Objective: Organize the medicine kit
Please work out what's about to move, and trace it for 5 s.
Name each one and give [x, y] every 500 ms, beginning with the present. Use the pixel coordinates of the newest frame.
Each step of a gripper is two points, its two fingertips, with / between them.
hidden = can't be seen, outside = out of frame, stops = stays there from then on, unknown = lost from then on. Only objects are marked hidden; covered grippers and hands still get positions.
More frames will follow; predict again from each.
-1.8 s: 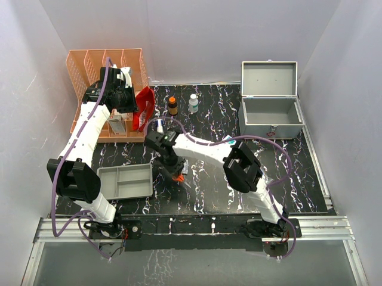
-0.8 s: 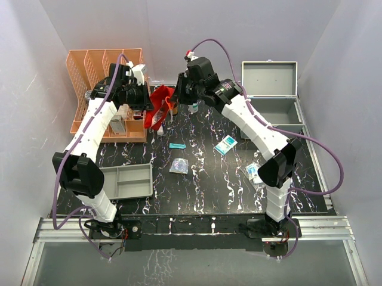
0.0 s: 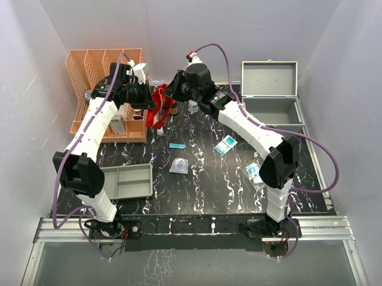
robot's right gripper: [163, 92]/[164, 92] [161, 97]/[163, 97] [169, 105]/[170, 105] [168, 100]/[169, 100] [162, 97]/[170, 98] [161, 101]/[172, 101] [164, 104]/[165, 104] [169, 101]/[171, 101] [166, 101]/[174, 101] [177, 99]/[187, 99] [186, 152]/[194, 148]

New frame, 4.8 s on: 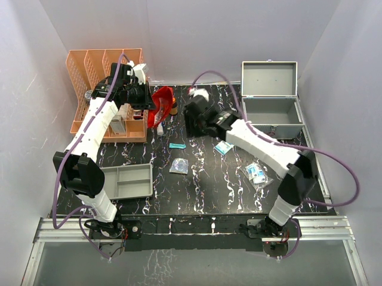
clear packet with teal header: [179, 166] [179, 166] [179, 166] [179, 166] [181, 165] [182, 161] [184, 154] [184, 122] [165, 105] stops
robot's right gripper: [189, 133]/[198, 131] [174, 167]/[181, 162] [176, 167]/[182, 162] [174, 167]/[179, 163] [178, 167]/[180, 165] [179, 167]/[181, 165] [179, 152]/[181, 151] [182, 119]/[185, 118] [164, 100]/[166, 101] [159, 88]/[161, 89] [163, 104]/[165, 104]

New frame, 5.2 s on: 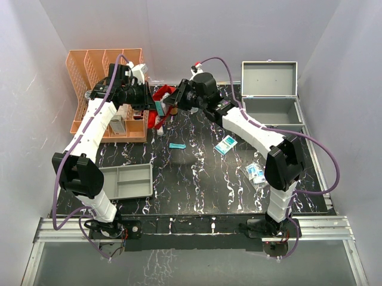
red fabric pouch: [161, 107] [161, 107] [162, 108] [160, 109] [153, 108] [146, 107] [146, 108] [146, 108] [147, 108] [148, 107] [151, 106]
clear packet with teal header: [163, 106] [163, 109] [163, 111] [161, 113] [153, 112] [146, 111] [146, 112] [146, 112] [147, 112] [148, 111] [151, 110]
small teal strip sachet: [177, 146] [177, 146] [177, 146] [177, 146] [177, 146] [178, 146] [179, 147] [180, 147] [185, 133] [186, 104] [171, 91]
robot's left gripper: [157, 108]/[158, 108] [158, 108]/[159, 108] [159, 109]/[159, 109] [154, 109]/[155, 109] [141, 106]/[141, 106] [139, 108]/[140, 108] [139, 108]/[139, 108] [140, 109]/[140, 109] [140, 109]/[141, 109] [142, 108]/[142, 108] [146, 106]/[147, 106]
robot's right gripper: [165, 101]/[166, 101] [164, 96]/[171, 99] [167, 92]/[174, 94] [193, 115]/[201, 114] [183, 132]/[189, 127] [175, 144]/[178, 138] [176, 152]/[179, 146] [178, 148]/[179, 147] [186, 142]/[187, 141] [191, 102]/[192, 101] [171, 92]/[172, 92]

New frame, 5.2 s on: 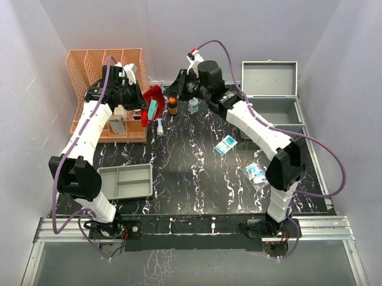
small teal strip sachet: [164, 90] [158, 98] [157, 102] hidden hidden hidden hidden hidden hidden hidden hidden
blue and white flat packet: [226, 145] [226, 145] [226, 145] [226, 145] [226, 145] [226, 145] [226, 145] [226, 145] [226, 146] [207, 127] [185, 103]
robot's right gripper: [163, 93]/[164, 93] [155, 104]/[156, 105] [159, 98]/[160, 98] [160, 97]/[163, 97] [162, 98]/[167, 98] [202, 101]/[208, 102] [220, 141]/[226, 143] [222, 142]/[231, 145] [222, 145]/[227, 146] [222, 144]/[223, 144] [187, 107]/[188, 107]

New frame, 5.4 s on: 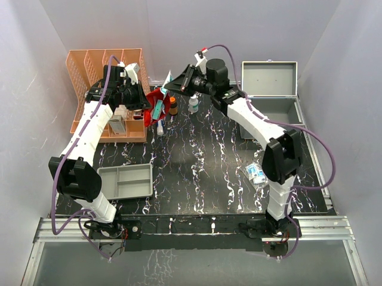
blue and white flat packet: [167, 83] [154, 96] [155, 101] [157, 107] [161, 103] [163, 103] [164, 108] [168, 104] [169, 105] [171, 105] [173, 106]
robot's right gripper: [165, 87]/[165, 87] [152, 101]/[152, 101] [153, 103]/[154, 103] [154, 111]/[154, 112] [162, 99]/[162, 100] [163, 99]/[165, 102] [166, 103]/[172, 108] [171, 105]/[172, 105] [175, 106]/[180, 109] [177, 91]/[184, 93] [173, 101]/[180, 102]

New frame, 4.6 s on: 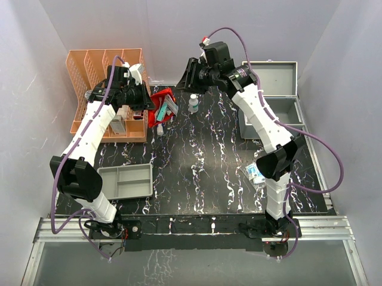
red fabric pouch: [161, 107] [163, 108] [164, 108] [167, 108] [170, 107] [171, 107] stops
clear packet with teal header: [162, 111] [164, 112] [166, 112] [168, 112] [171, 111] [172, 109] [174, 107] stops
blue and white flat packet: [171, 105] [173, 106] [175, 107] [177, 107] [178, 107] [180, 104] [183, 101] [182, 102] stops
robot's left gripper: [155, 107]/[156, 107] [156, 107]/[157, 107] [159, 108]/[159, 108] [163, 109]/[163, 109] [165, 106]/[166, 106] [166, 106]/[166, 106] [167, 105]/[167, 105] [167, 105]/[167, 105] stops
robot's right gripper: [176, 88]/[183, 90] [173, 102]/[180, 103] [174, 106]/[180, 106] [176, 108]/[177, 108] [178, 106]/[179, 106] [179, 102]/[180, 102] [187, 97]/[188, 97] [188, 97]/[188, 97] [184, 100]/[185, 100] [181, 101]/[181, 101] [179, 102]/[181, 102]

